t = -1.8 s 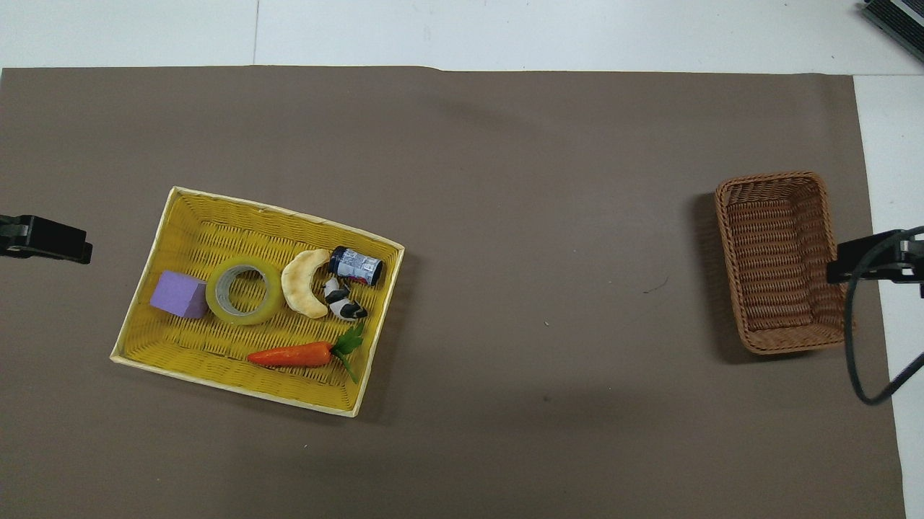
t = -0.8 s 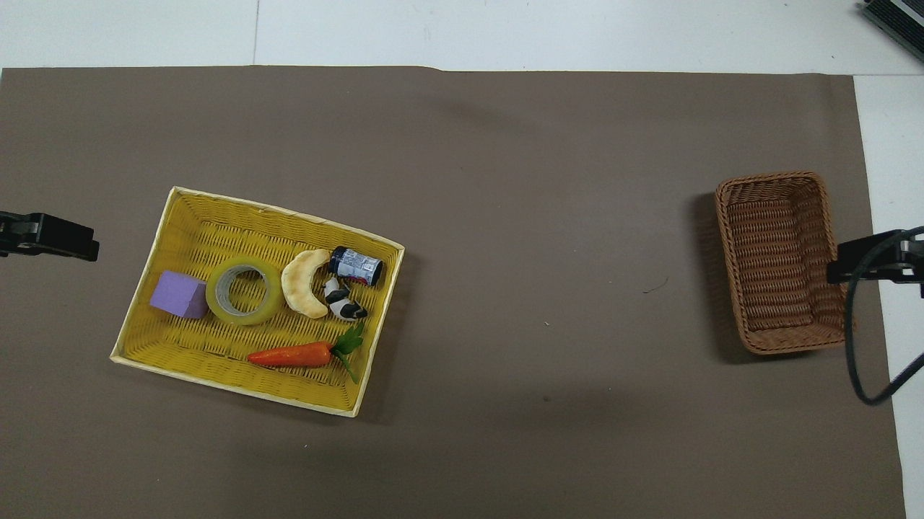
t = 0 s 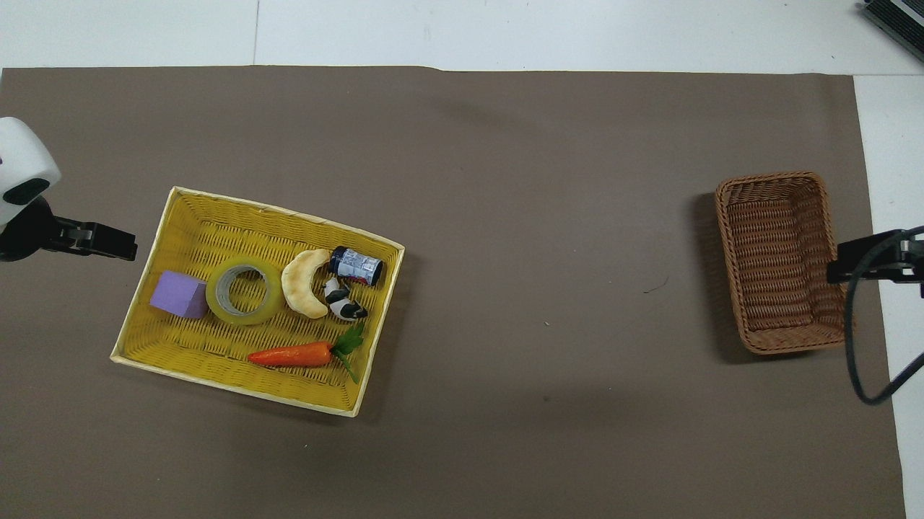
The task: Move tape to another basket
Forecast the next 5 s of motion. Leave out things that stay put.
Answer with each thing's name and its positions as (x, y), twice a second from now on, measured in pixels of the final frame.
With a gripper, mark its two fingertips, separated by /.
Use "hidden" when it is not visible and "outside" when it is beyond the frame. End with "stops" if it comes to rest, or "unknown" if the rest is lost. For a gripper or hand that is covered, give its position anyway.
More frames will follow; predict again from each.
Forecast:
yellow tape roll: (244, 291) (244, 291) (244, 291) (244, 291) (243, 291) (233, 279) (207, 259) (183, 237) (234, 231) (346, 242) (461, 258)
robot's left gripper: (129, 250)/(57, 242) (169, 252)/(106, 244) (232, 255)/(179, 241) (240, 278)/(197, 258) (242, 289)/(211, 273) (224, 272)/(214, 267) (196, 252)/(184, 247) (156, 234)/(141, 231) (204, 228)/(188, 229) (330, 249)/(315, 251) (447, 261)/(432, 264)

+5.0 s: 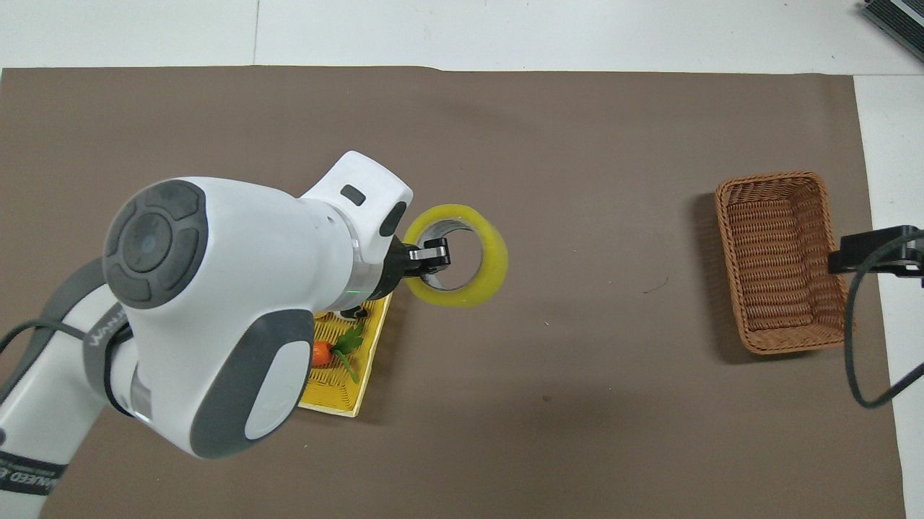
yellow tape roll: (453, 255) (532, 285) (573, 303) (603, 322) (627, 310) (632, 298) (631, 291) (689, 264) (760, 232) (793, 238) (794, 254)
robot's left gripper: (437, 261)/(422, 264) (509, 287)/(493, 290) (556, 312)/(539, 314) (578, 321)/(561, 322) (600, 307)/(582, 309) (617, 285)/(573, 290) (554, 270)/(480, 279) (409, 250)/(338, 261) (250, 211)/(181, 221) (158, 225)/(82, 228) (96, 240)/(19, 242)
robot's right gripper: (920, 277)/(833, 263) (757, 268)/(690, 263) (675, 273)/(620, 270) (664, 277)/(613, 273) (668, 284)/(618, 285) (646, 293)/(631, 294) (639, 294)/(639, 294) (697, 272)/(697, 272) (779, 234)/(779, 234) (801, 237)/(801, 237) (795, 259)/(795, 259)

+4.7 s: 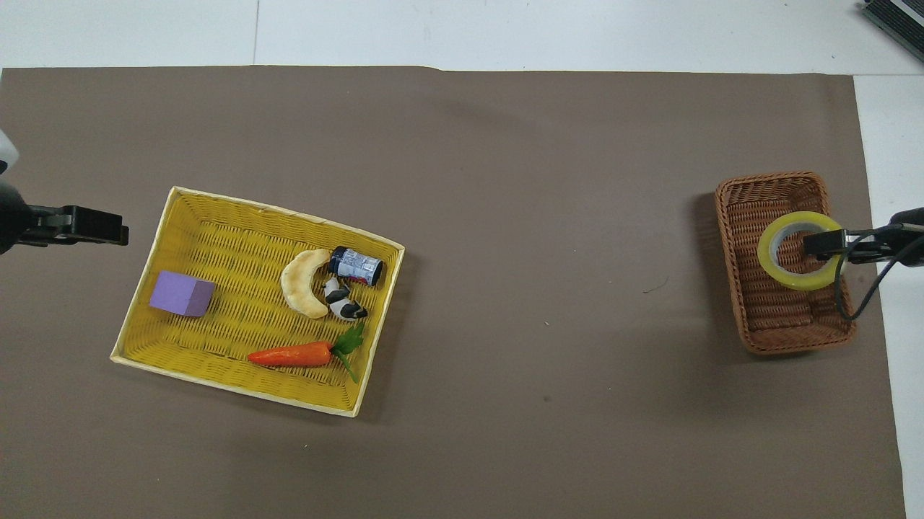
yellow tape roll: (801, 249) (788, 258) stops
robot's left gripper: (121, 234)/(44, 236) (94, 240)/(16, 242) (94, 240)/(16, 241) (113, 236)/(34, 233) (87, 229)/(5, 227) (74, 233)/outside (54, 245)/outside (60, 242)/outside stops
robot's right gripper: (810, 253)/(810, 253) (790, 260)/(790, 260) (790, 270)/(775, 268) (810, 265)/(779, 260) (824, 222)/(780, 224) (795, 210)/(740, 206) (764, 231)/(702, 216) (909, 266)/(830, 239) outside/(855, 260) outside/(847, 271) outside/(846, 276)

